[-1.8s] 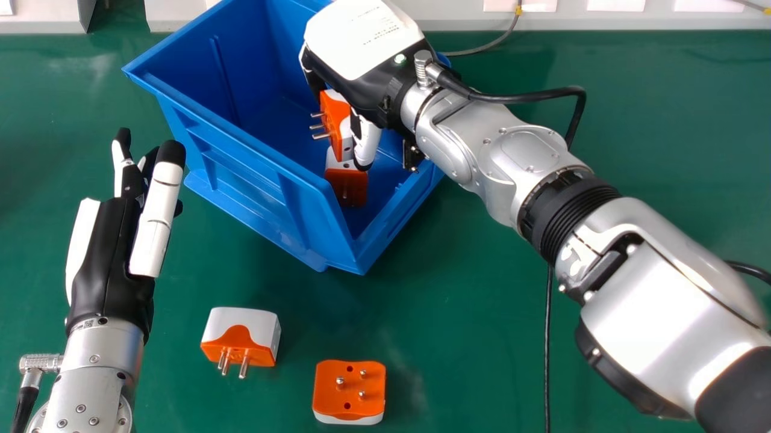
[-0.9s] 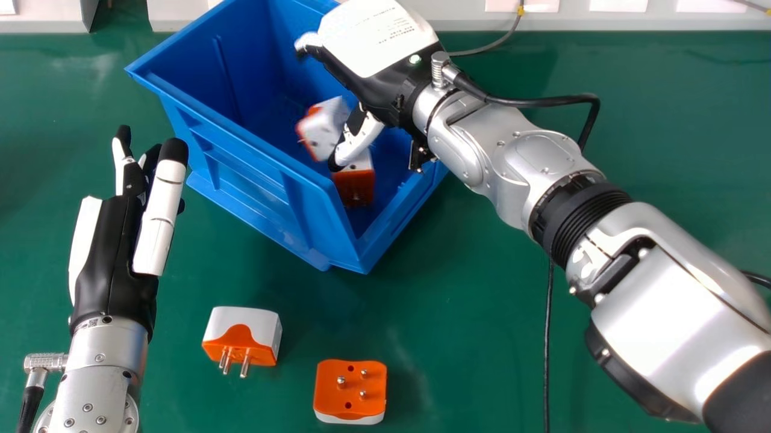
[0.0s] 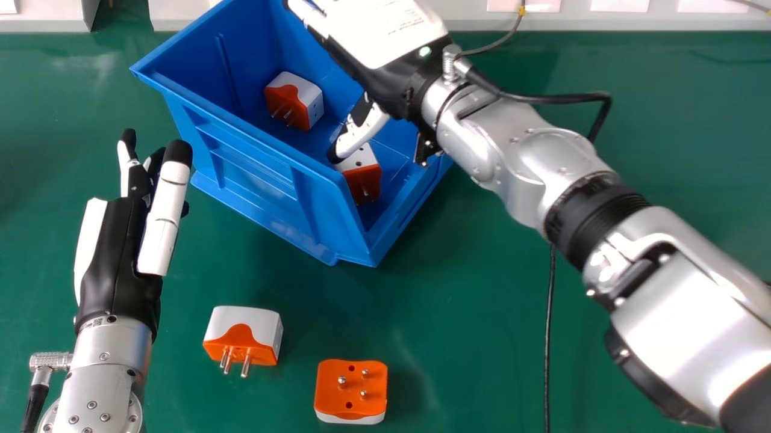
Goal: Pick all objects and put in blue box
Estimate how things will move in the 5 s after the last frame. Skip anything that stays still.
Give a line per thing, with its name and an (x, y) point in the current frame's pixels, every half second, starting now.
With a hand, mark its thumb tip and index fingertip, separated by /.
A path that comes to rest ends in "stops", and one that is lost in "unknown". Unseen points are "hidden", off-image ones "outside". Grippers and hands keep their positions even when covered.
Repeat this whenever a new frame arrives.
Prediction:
left robot hand: (178, 146)/(129, 133) (183, 143)/(135, 132) (181, 144)/(133, 131) (176, 166)/(128, 149) (170, 197)/(119, 178) (161, 202)/(113, 182) (160, 198)/(112, 177) (161, 196)/(114, 174) (161, 190)/(114, 171) (163, 180)/(116, 161) (164, 175)/(117, 157)
right robot hand: (334, 155)/(284, 0) (390, 144)/(343, 0) (485, 236)/(474, 66) (472, 342)/(471, 175) (417, 427)/(408, 284) (383, 432)/(349, 336) (364, 432)/(336, 345) (349, 432)/(335, 321) (349, 432)/(326, 319) (351, 432)/(306, 333) (350, 432)/(296, 345)

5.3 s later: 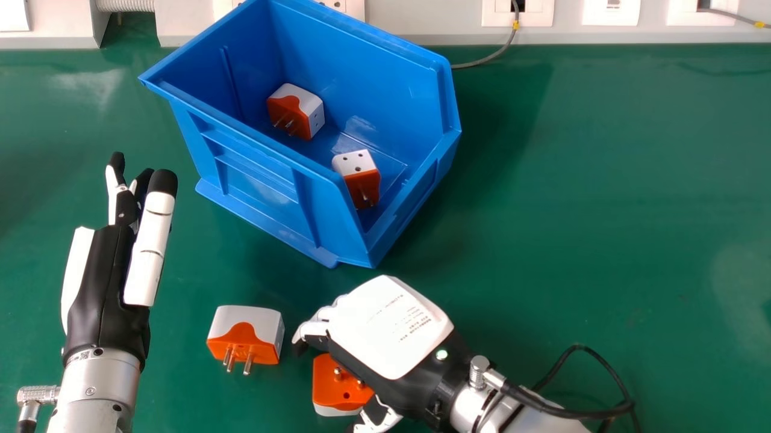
orange and white plug adapter: (347, 384) (349, 382) (355, 381) (358, 379) (360, 377) (370, 369) (381, 361) (403, 365) (426, 346) (463, 306) (484, 263)
right robot hand: (349, 432)/(298, 348) (352, 432)/(300, 351) (353, 427)/(316, 363) (354, 427)/(319, 362) (355, 427)/(322, 360) (358, 416)/(333, 350) (360, 404)/(346, 338) (373, 401)/(371, 335) (387, 371)/(396, 308) (421, 323)/(437, 266) (438, 275)/(460, 218)

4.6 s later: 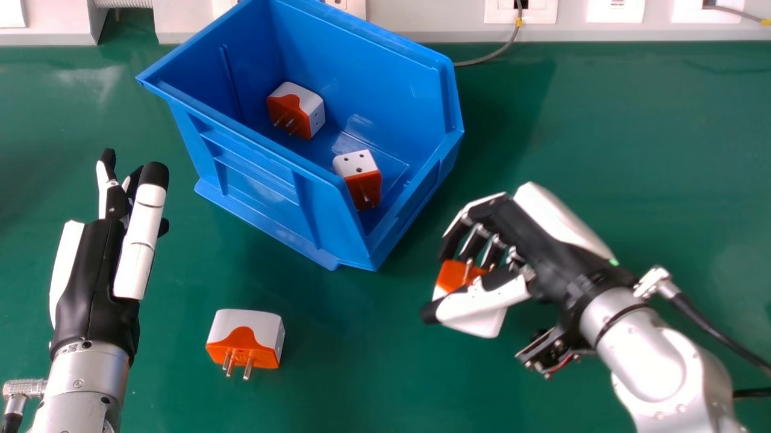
orange and white plug adapter: (471, 298) (487, 254) (478, 213) (436, 158) (383, 111) (344, 101) (344, 122) (352, 145) (338, 160) (313, 177) (308, 171)
right robot hand: (428, 314)/(445, 257) (441, 266)/(464, 208) (431, 220)/(459, 166) (388, 166)/(415, 112) (336, 117)/(365, 66) (296, 110)/(328, 60) (299, 131)/(328, 83) (310, 153)/(334, 106) (301, 151)/(329, 99) (281, 130)/(336, 52) (269, 88)/(334, 0)

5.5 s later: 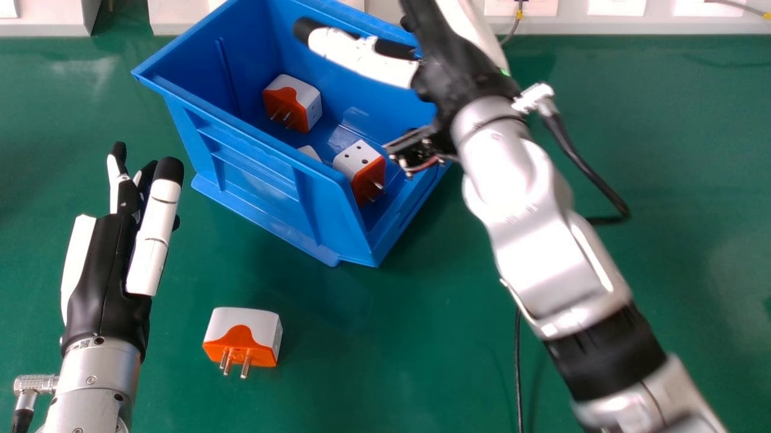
left robot hand: (170, 162)/(119, 147) (167, 164)/(116, 148) (162, 171)/(112, 153) (161, 175)/(111, 157) (162, 174)/(112, 155) (158, 174)/(109, 155) (155, 171)/(106, 153) (156, 167)/(106, 150) (158, 163)/(106, 147) (160, 160)/(108, 145) (164, 159)/(112, 143)
right robot hand: (299, 29)/(383, 0) (373, 127)/(433, 47) (411, 302)/(447, 165) (387, 403)/(375, 243) (326, 432)/(279, 297) (249, 426)/(219, 302) (216, 398)/(208, 284) (225, 405)/(213, 284) (234, 412)/(219, 284) (239, 414)/(219, 286) (237, 410)/(213, 291)

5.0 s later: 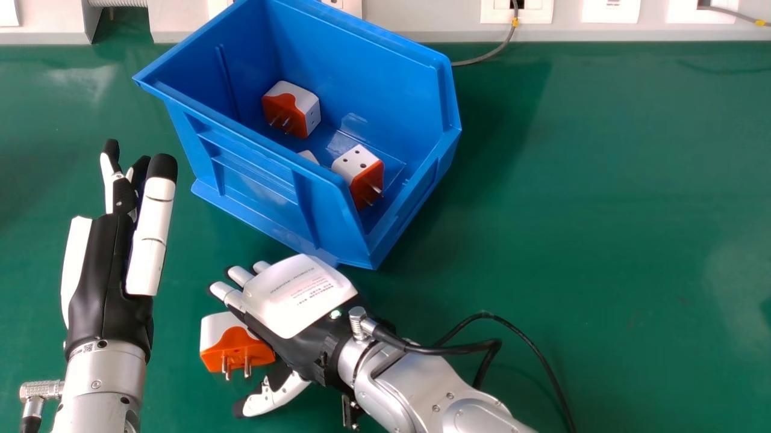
orange and white plug adapter: (236, 342) (235, 343) (234, 344) (235, 341) (237, 341) (239, 343) (247, 346) (254, 349) (268, 343) (353, 324) (444, 285)
left robot hand: (164, 159)/(112, 143) (163, 155)/(110, 141) (163, 152)/(109, 140) (167, 152)/(111, 138) (169, 150)/(113, 136) (171, 147)/(114, 134) (170, 147)/(114, 133) (170, 148)/(113, 135) (165, 150)/(107, 139) (159, 150)/(101, 139) (154, 149)/(97, 138)
right robot hand: (237, 410)/(213, 291) (242, 404)/(213, 298) (247, 398)/(213, 304) (252, 390)/(211, 310) (257, 387)/(212, 312) (263, 387)/(216, 313) (272, 388)/(227, 313) (277, 395)/(239, 314) (283, 396)/(257, 307) (359, 380)/(342, 286) (442, 342)/(436, 247)

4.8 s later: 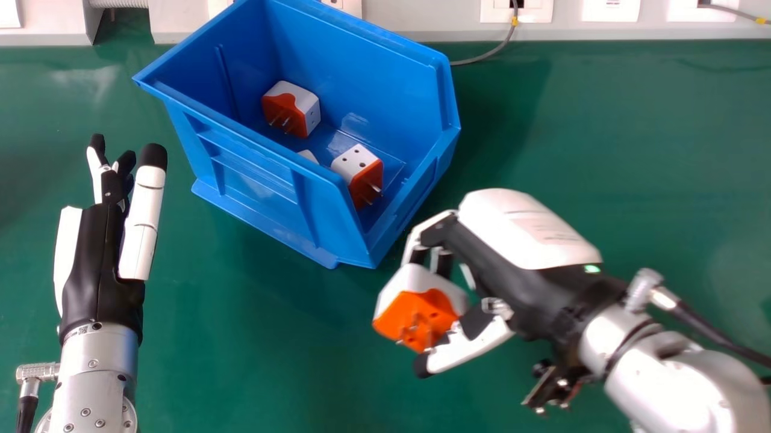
orange and white plug adapter: (420, 309) (491, 237) (484, 150) (412, 93) (351, 78) (320, 83) (329, 124) (326, 121) (323, 119) (308, 123) (296, 131)
left robot hand: (154, 149)/(98, 138) (152, 148)/(96, 138) (152, 150)/(96, 140) (152, 153)/(96, 144) (152, 154)/(98, 145) (155, 154)/(99, 144) (162, 152)/(105, 138) (165, 153)/(106, 139) (168, 154)/(107, 139) (169, 150)/(110, 136) (172, 147)/(114, 134)
right robot hand: (422, 367)/(411, 271) (482, 292)/(488, 200) (473, 205)/(484, 113) (406, 146)/(414, 55) (352, 131)/(353, 44) (327, 135)/(321, 52) (337, 171)/(330, 92) (335, 167)/(327, 89) (332, 163)/(324, 85) (318, 156)/(317, 62) (305, 143)/(311, 30)

